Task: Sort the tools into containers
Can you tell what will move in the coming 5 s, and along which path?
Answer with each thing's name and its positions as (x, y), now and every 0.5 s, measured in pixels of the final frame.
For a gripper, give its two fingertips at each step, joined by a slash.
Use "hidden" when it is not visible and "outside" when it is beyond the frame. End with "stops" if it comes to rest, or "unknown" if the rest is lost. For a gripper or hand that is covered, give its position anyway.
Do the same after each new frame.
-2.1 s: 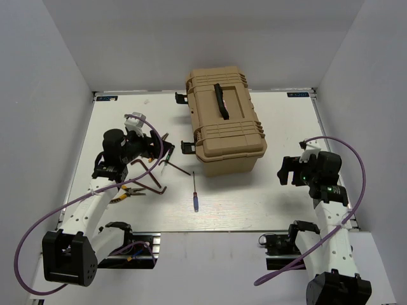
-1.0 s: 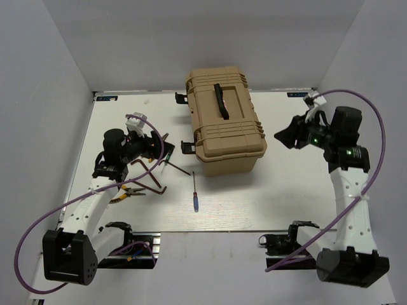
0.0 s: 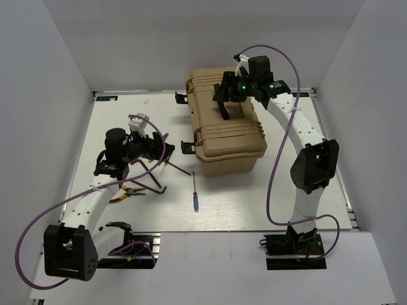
tan toolbox with hinged lid: (226, 121) (226, 121) (227, 122) (228, 123) (230, 122) (234, 120) (239, 119) (246, 117) (253, 116) (258, 116) (254, 115)
robot's left gripper: (159, 142)/(173, 147) (159, 142)/(174, 147) (160, 143)/(174, 147) (168, 135)/(176, 137) (184, 126)/(194, 128) (196, 130)/(210, 131) (199, 130)/(215, 131) (201, 129)/(217, 129) (202, 126)/(218, 127) (201, 126)/(216, 126) (196, 124)/(213, 124)
robot's right gripper: (214, 99)/(223, 99) (212, 100)/(217, 100) (215, 98)/(220, 98) (224, 95)/(228, 95) (233, 88)/(237, 88) (244, 82)/(248, 82) (255, 81)/(259, 81) (277, 84)/(281, 85) (297, 86)/(301, 87) (323, 84)/(324, 85) (332, 79)/(339, 80)

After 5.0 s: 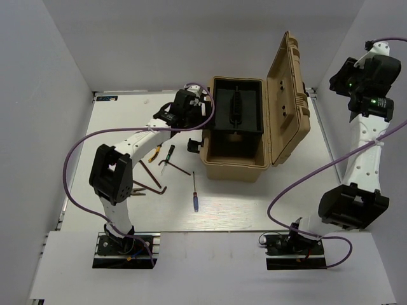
green and black screwdriver: (168, 158) (168, 158) (168, 158) (168, 158) (168, 158) hidden (168, 158) (168, 158) (170, 143) (177, 111) hidden
robot's left gripper: (196, 124)/(213, 124) (194, 118)/(212, 119) (180, 134)/(187, 136) (171, 144)/(186, 149) (173, 157)/(178, 158) (157, 161)/(168, 160) (159, 156)/(167, 157) (164, 156)/(172, 157) (165, 155)/(166, 155) (182, 102)/(184, 102) (220, 103)/(222, 103)
robot's right gripper: (332, 79)/(339, 80) (323, 72)/(338, 71) (293, 89)/(293, 89) (283, 56)/(283, 56) (234, 82)/(234, 82) (208, 144)/(209, 143) (205, 150)/(205, 150) (207, 153)/(207, 153) (206, 153)/(209, 148) (207, 152)/(207, 152) (227, 131)/(227, 131)

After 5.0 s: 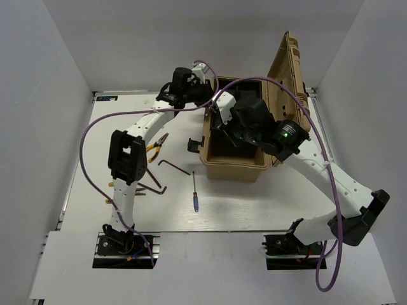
blue-handled screwdriver: (195, 193) (195, 193) (195, 193) (195, 193) (195, 193) (190, 191) (187, 182) (180, 133) hidden hidden hidden
thin brown hex key: (174, 166) (174, 166) (174, 166) (174, 166) (174, 166) (171, 167) (166, 172) stops
robot's left gripper: (219, 102)/(221, 102) (227, 101)/(228, 101) (219, 100)/(231, 99) (168, 116)/(184, 115) (116, 156)/(137, 149) (109, 164)/(130, 154) (114, 164)/(135, 156) (139, 181)/(154, 175) (148, 189)/(158, 183) (149, 193)/(159, 185) (147, 198)/(156, 190)
robot's right gripper: (226, 131)/(226, 131) (226, 140)/(226, 140) (223, 143)/(224, 142) (202, 179)/(202, 179) (194, 206)/(199, 198) (190, 204)/(196, 199) (195, 198)/(196, 196) (176, 146)/(178, 144) (220, 98)/(222, 97) (221, 110)/(225, 109) (217, 116)/(229, 115)

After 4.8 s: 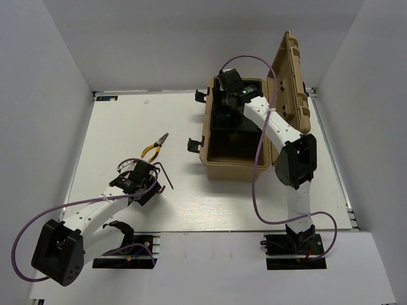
thick brown hex key: (148, 187) (148, 187) (148, 187) (148, 187) (147, 174) (162, 139) (219, 87) (233, 99) (245, 111) hidden hidden
robot's left gripper: (149, 197)/(157, 189) (149, 194)/(157, 186) (149, 194)/(155, 187) (150, 192)/(152, 190) (149, 187)/(150, 186) (161, 143)/(162, 143) (219, 95)/(220, 95) (248, 103)/(248, 103) (244, 104)/(250, 103) (203, 115)/(209, 114) (148, 175)/(160, 170)
robot's right gripper: (217, 112)/(228, 111) (220, 126)/(232, 124) (228, 137)/(239, 135) (222, 142)/(231, 137) (221, 145)/(229, 140) (227, 136)/(228, 136) (247, 115)/(247, 115) (253, 109)/(253, 109) (254, 110)/(254, 110) (235, 126)/(239, 122) (185, 137)/(188, 135)

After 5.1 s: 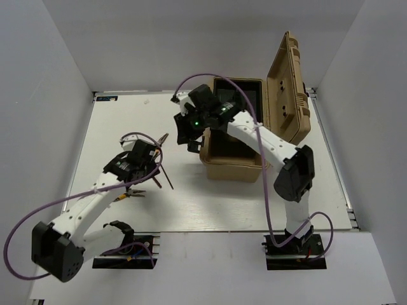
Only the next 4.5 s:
thin brown hex key: (164, 174) (164, 174) (164, 174) (165, 174) (166, 174) (172, 173) (170, 158) (174, 135) (221, 92) hidden
robot's left gripper: (143, 176)/(154, 170) (127, 176)/(139, 169) (125, 180)/(138, 173) (128, 181)/(140, 175) (129, 183)/(142, 176) (140, 191)/(151, 183) (141, 190)/(152, 182) (145, 190)/(155, 182) (148, 187)/(158, 180) (146, 185)/(156, 177)
robot's right gripper: (178, 142)/(182, 140) (164, 165)/(168, 161) (164, 180)/(168, 175) (164, 177)/(168, 173) (168, 175)/(168, 175) (175, 176)/(175, 176) (171, 161)/(171, 161) (174, 135)/(174, 135) (227, 100)/(227, 100) (246, 99)/(246, 99)

